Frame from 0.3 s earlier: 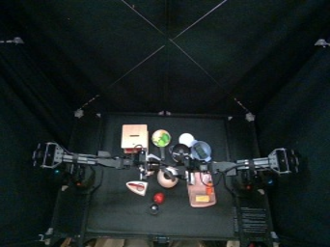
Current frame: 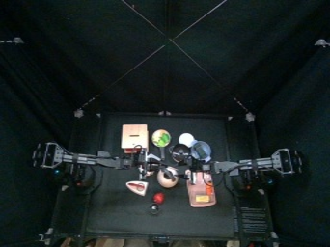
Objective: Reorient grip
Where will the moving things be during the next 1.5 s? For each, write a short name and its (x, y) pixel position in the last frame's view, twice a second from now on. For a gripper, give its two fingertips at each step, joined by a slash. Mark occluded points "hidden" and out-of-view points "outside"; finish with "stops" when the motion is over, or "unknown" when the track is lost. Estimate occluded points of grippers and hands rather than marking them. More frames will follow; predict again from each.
thin metal utensil: (170, 171) (171, 168) (175, 168) (179, 170)
left gripper: (161, 168)/(161, 164) (162, 168)/(162, 163) (164, 170)/(164, 162) (170, 173)/(168, 167)
right gripper: (176, 176)/(177, 174) (178, 172)/(179, 169) (184, 171)/(184, 168) (188, 172)/(188, 169)

